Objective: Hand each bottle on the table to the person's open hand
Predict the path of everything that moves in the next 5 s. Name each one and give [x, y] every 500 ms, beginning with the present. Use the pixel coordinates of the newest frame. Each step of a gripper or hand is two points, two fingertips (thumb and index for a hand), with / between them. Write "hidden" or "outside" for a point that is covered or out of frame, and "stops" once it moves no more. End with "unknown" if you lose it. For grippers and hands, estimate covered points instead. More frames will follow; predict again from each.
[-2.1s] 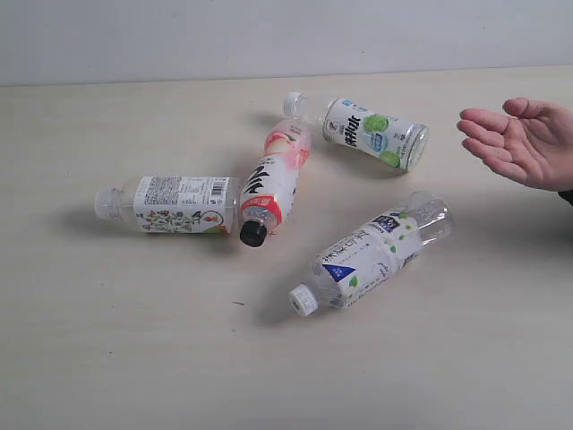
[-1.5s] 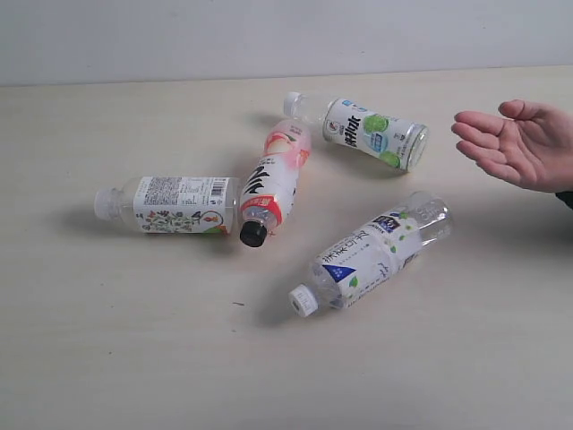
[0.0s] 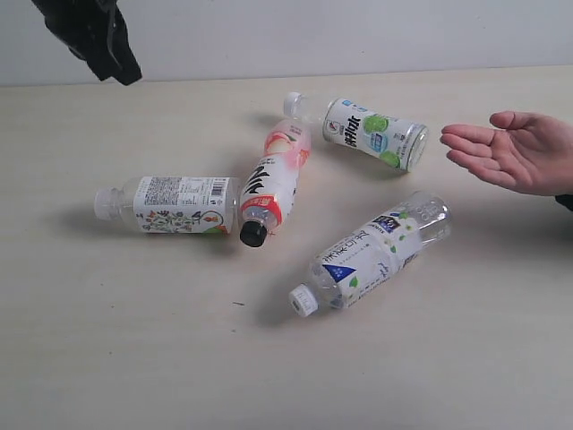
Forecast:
clear bottle with floral white label: [170, 205] [170, 205] [170, 205] [170, 205] [162, 206] [127, 192] [176, 135] [359, 88] [514, 57] [523, 90] [516, 111]
black robot gripper: [132, 84]/[126, 79] [176, 183]/[172, 175] [168, 213]/[166, 180] [183, 221]/[180, 184] [175, 232]/[175, 192] [139, 215]/[144, 177] [209, 149]/[192, 114] [315, 121]/[274, 90] outside [551, 51]/[489, 79] [541, 82]/[482, 110]
person's hand: [491, 119]/[442, 129] [491, 117]/[443, 127] [489, 121]/[441, 132] [488, 123]/[441, 133] [487, 125]/[442, 136] [485, 126]/[439, 137] [483, 126]/[437, 137] [482, 122]/[435, 129] [481, 124]/[435, 128] [478, 128]/[432, 133] [477, 130]/[432, 136]

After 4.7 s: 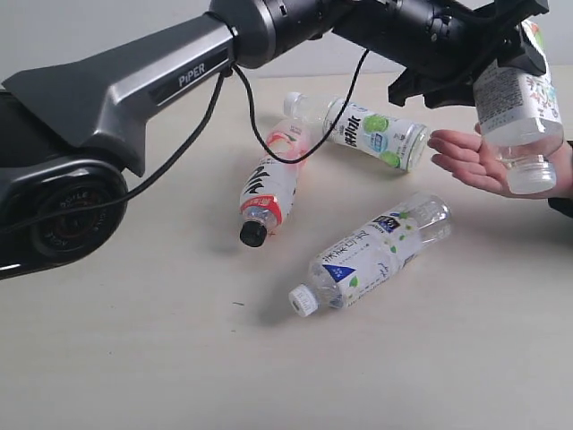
clear bottle with floral white label: [517, 103] [516, 116] [511, 124] [509, 130] [508, 134] [508, 138] [507, 141] [509, 140] [511, 137] [509, 135] [509, 132]
black robot gripper: [543, 72]/[483, 101] [539, 90]/[481, 116] [534, 97]/[477, 124] [531, 103]/[475, 130] [530, 108]/[473, 134] [530, 112]/[473, 138] [537, 114]/[472, 143] [546, 112]/[472, 144] [547, 108]/[468, 141] [505, 98]/[437, 117] [461, 80]/[405, 92]
person's hand: [477, 128]/[432, 133] [477, 131]/[432, 137] [479, 132]/[435, 137] [481, 134]/[435, 139] [481, 136]/[435, 143] [481, 138]/[435, 147] [480, 140]/[432, 152] [479, 141]/[431, 154] [479, 140]/[432, 151] [479, 138]/[432, 150] [481, 135]/[435, 148]

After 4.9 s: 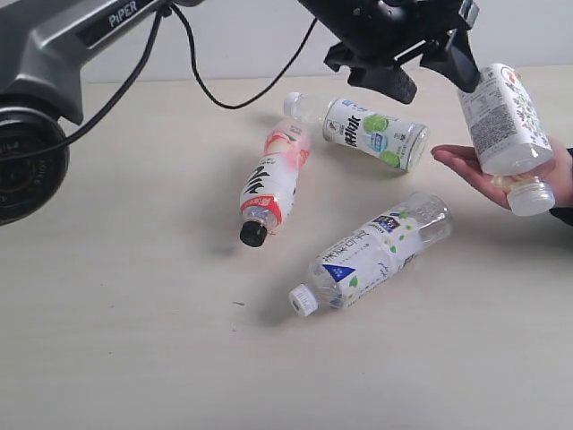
pink peach bottle with black cap: [275, 180] [275, 180] [275, 180] [275, 180] [275, 180] [275, 180] [275, 180] [275, 180] [275, 180] [264, 160] [268, 114]
black robot gripper: [472, 90]/[413, 98] [416, 40]/[374, 71] [364, 40]/[346, 61] [325, 73]/[319, 79] [292, 105]/[286, 108] [279, 131]/[264, 127] [293, 149]/[253, 137] [315, 167]/[244, 147] [306, 190]/[239, 168] [287, 171]/[243, 154] [292, 121]/[242, 104]
person's hand: [479, 137]/[432, 150] [489, 129]/[445, 139] outside outside [517, 78]/[500, 88] [493, 92]/[465, 105] [478, 101]/[439, 117] [479, 100]/[432, 118] [478, 101]/[432, 118] [476, 103]/[430, 120] [475, 105]/[430, 123]

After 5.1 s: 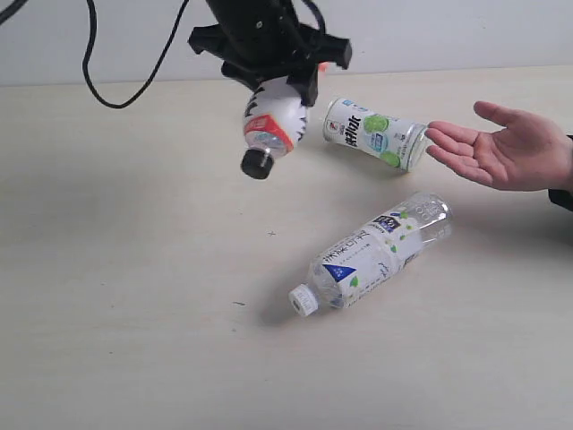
pink peach bottle with black cap: [283, 101] [466, 56] [482, 77] [489, 98] [497, 115] [503, 122] [503, 123] [506, 122] [511, 120] [525, 115] hidden
black robot gripper: [310, 105]/[258, 90] [501, 36]/[432, 50] [512, 58]/[451, 80] [516, 81]/[459, 104] [524, 99]/[466, 122] [536, 103]/[468, 130] [545, 99]/[464, 132] [540, 93]/[461, 126] [532, 84]/[457, 114] [514, 65]/[445, 88] [457, 90]/[439, 103]
person's hand: [475, 107]/[430, 125] [478, 113]/[431, 128] [477, 113]/[431, 127] [477, 112]/[431, 126] [475, 112]/[427, 127] [475, 112]/[422, 130] [475, 112]/[418, 134] [476, 110]/[419, 132] [479, 107]/[422, 128] [488, 100]/[433, 121] outside

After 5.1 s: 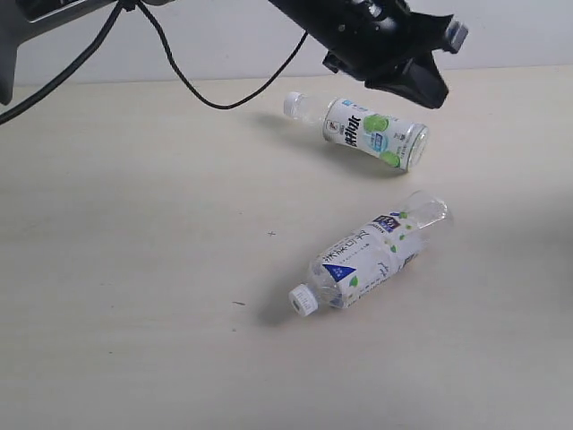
clear bottle with blue and white label: [375, 253] [375, 253] [375, 253] [375, 253] [375, 253] [375, 253] [375, 253] [375, 253] [375, 253] [374, 250] [420, 223]
black robot gripper: [445, 95]/[438, 107] [385, 152]/[379, 157] [385, 196]/[378, 198] [384, 221]/[377, 223] [396, 242]/[358, 204] [405, 258]/[343, 188] [404, 257]/[342, 187] [400, 269]/[339, 198] [386, 295]/[331, 227] [374, 290]/[337, 239] [419, 268]/[377, 217]
person's hand: outside outside outside [565, 38]/[528, 54] [530, 61]/[498, 79] [498, 82]/[469, 101] [484, 95]/[442, 116] [480, 100]/[433, 120] [478, 103]/[433, 122] [477, 106]/[432, 125] [476, 110]/[431, 127]

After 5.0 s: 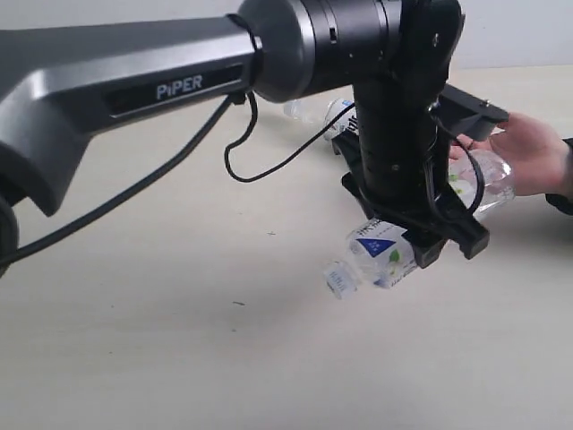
clear bottle with blue and white label: [424, 221] [518, 128] [515, 64] [503, 80] [494, 99] [496, 110] [505, 109] [515, 105] [538, 85] hidden hidden
black robot gripper: [423, 267]/[381, 215] [547, 167]/[483, 135] [552, 71]/[483, 82] [537, 86]/[474, 108] [526, 111]/[467, 131] [535, 115]/[466, 142] [537, 125]/[468, 152] [523, 99]/[458, 123] [460, 95]/[431, 111] [408, 144]/[398, 156] [284, 98]/[278, 119]
person's hand: [476, 110]/[431, 127] [474, 111]/[427, 128] [474, 110]/[428, 127] [474, 108]/[430, 123] [475, 107]/[428, 127] [475, 107]/[425, 132] [473, 102]/[433, 127] [473, 95]/[441, 118] [518, 70]/[488, 80] outside outside

